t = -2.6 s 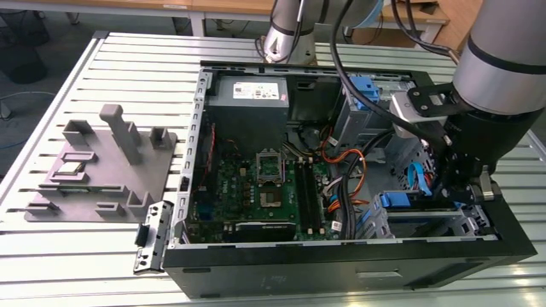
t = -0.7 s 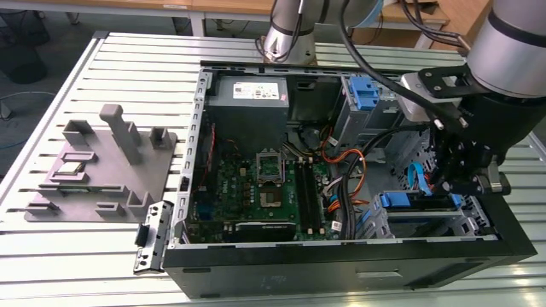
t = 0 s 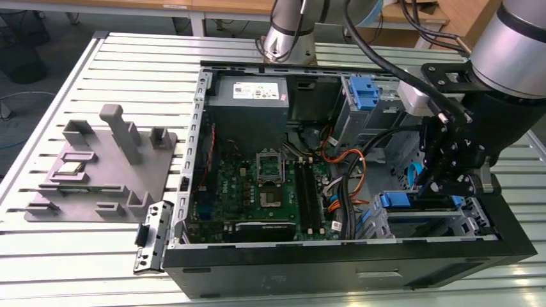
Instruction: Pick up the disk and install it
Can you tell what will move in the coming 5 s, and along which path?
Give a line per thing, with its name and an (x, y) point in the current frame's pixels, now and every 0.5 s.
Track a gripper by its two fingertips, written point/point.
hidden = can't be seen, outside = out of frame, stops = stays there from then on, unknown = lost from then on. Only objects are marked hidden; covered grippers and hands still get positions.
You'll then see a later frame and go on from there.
black robot gripper: (418, 193)/(426, 196) (417, 193)/(425, 196) (419, 191)/(427, 195) (422, 189)/(430, 193) (427, 188)/(435, 192) (432, 187)/(439, 190) (432, 186)/(440, 189) stops

